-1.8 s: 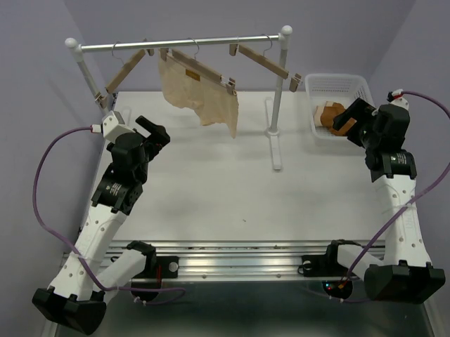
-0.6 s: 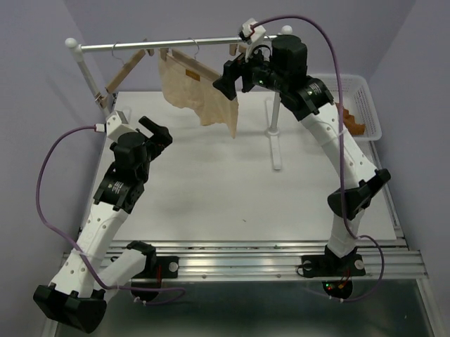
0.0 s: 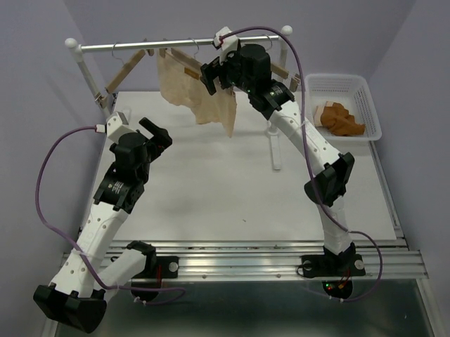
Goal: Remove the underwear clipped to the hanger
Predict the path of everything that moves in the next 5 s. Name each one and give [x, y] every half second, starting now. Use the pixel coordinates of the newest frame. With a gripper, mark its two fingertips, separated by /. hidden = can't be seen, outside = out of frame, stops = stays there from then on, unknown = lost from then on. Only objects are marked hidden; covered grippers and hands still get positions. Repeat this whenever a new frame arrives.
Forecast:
beige underwear: [198, 92] [193, 86] [184, 80] [188, 79] [196, 85] [209, 112] [216, 142] [216, 149] [220, 151] stops
wooden clip hanger: [196, 65] [191, 60] [186, 58] [190, 56] [197, 64] [211, 96] [219, 128] [220, 139] [222, 142] stops
robot's left gripper: [145, 145]/[165, 130] [144, 146]/[164, 131] [143, 147]/[162, 131] [141, 146]/[161, 131] [142, 146]/[161, 130] [149, 145]/[168, 130] [168, 143]/[184, 128] [177, 144]/[189, 127] [177, 145]/[187, 126] [175, 143]/[184, 125] [173, 143]/[181, 127]
robot's right gripper: [199, 77]/[219, 60] [190, 79]/[202, 66] [195, 70]/[197, 69] [196, 70]/[198, 68] [202, 73]/[204, 71] [217, 98]/[219, 95] [234, 133]/[235, 130] [232, 142]/[233, 140] [232, 145]/[233, 143] [231, 146]/[231, 145] [229, 150]/[229, 148]

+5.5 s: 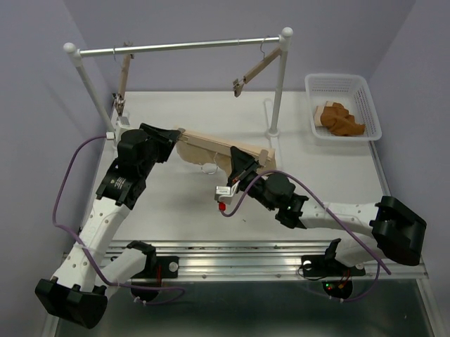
beige underwear: [223, 154] [254, 167] [255, 174] [244, 181] [241, 188] [243, 189] [238, 190] [238, 200] [237, 203] [231, 202] [225, 200]
wooden clip hanger: [221, 147] [221, 147] [218, 142] [213, 145] [214, 140] [220, 120] [219, 116] [209, 130] [203, 134] [201, 133] [200, 131]
robot's left gripper: [175, 140]/[179, 131] [178, 133]/[178, 133] [173, 144]/[182, 124] [168, 144]/[180, 127] [163, 154]/[178, 143] [184, 160]/[197, 155] [206, 158]/[217, 155] [198, 135]/[206, 131] [202, 124]/[204, 122] [204, 123]/[205, 123] [196, 118]/[196, 118]
robot's right gripper: [229, 150]/[229, 148] [230, 149]/[231, 147] [227, 146]/[228, 144] [222, 145]/[223, 142] [223, 150]/[223, 147] [231, 128]/[233, 127] [224, 129]/[226, 128] [217, 145]/[218, 144] [212, 148]/[213, 147] [210, 148]/[218, 142] [233, 156]/[247, 148]

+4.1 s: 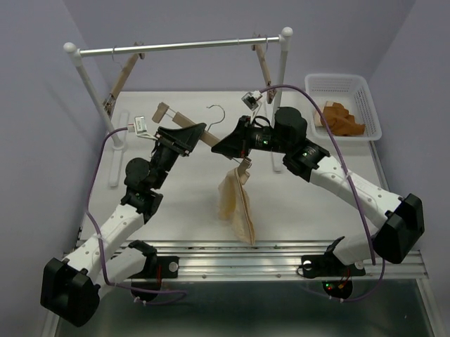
beige underwear: [237, 204] [231, 202] [224, 200] [222, 199] [221, 199] [220, 199] [221, 199] [223, 199] [233, 193] [236, 190] [234, 186]
wooden clip hanger: [202, 134] [201, 132] [200, 131] [198, 130] [196, 130] [194, 130] [194, 130] [196, 130] [202, 126] [207, 123] [207, 117]
robot's left gripper: [202, 124]/[204, 122] [205, 124]/[205, 124] [196, 117]/[197, 117] [196, 118]/[197, 117] [195, 117]/[196, 116] [193, 116]/[193, 116] [193, 117]/[193, 116] [194, 117]/[195, 116] [203, 125]/[205, 121] [217, 139]/[220, 136] [229, 158]/[232, 162]
robot's right gripper: [212, 148]/[212, 147] [211, 149]/[221, 142] [233, 158]/[246, 150] [230, 166]/[239, 157] [227, 168]/[231, 158] [227, 166]/[229, 161] [228, 163]/[229, 160] [229, 160]/[231, 158] [235, 154]/[238, 150] [236, 149]/[240, 147] [233, 142]/[237, 141]

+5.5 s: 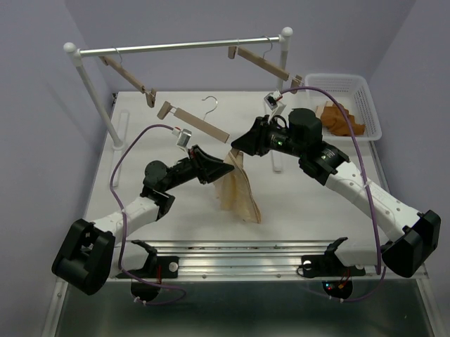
beige underwear: [236, 190] [230, 187] [225, 185] [221, 185] [220, 185] [219, 185] [219, 185] [218, 183] [218, 180] [236, 165] [280, 134]
wooden clip hanger: [201, 125] [206, 118] [212, 102] [222, 75] [229, 66] [228, 67] [226, 67] stops
robot's left gripper: [232, 163]/[233, 165] [227, 162]/[227, 162] [222, 165]/[222, 165] [217, 164]/[217, 164] [216, 165]/[216, 165] [214, 165]/[214, 165] [214, 165]/[214, 165] [214, 163]/[214, 163] [214, 159]/[214, 159] [207, 154]/[219, 155] [198, 149]/[214, 146]
robot's right gripper: [231, 143]/[235, 142] [233, 140]/[238, 138] [242, 124]/[247, 122] [249, 90]/[256, 86] [251, 79]/[259, 76] [246, 85]/[254, 82] [242, 94]/[269, 81] [237, 169]/[247, 144] [224, 188]/[226, 163] [230, 154]/[230, 154] [334, 93]/[335, 93]

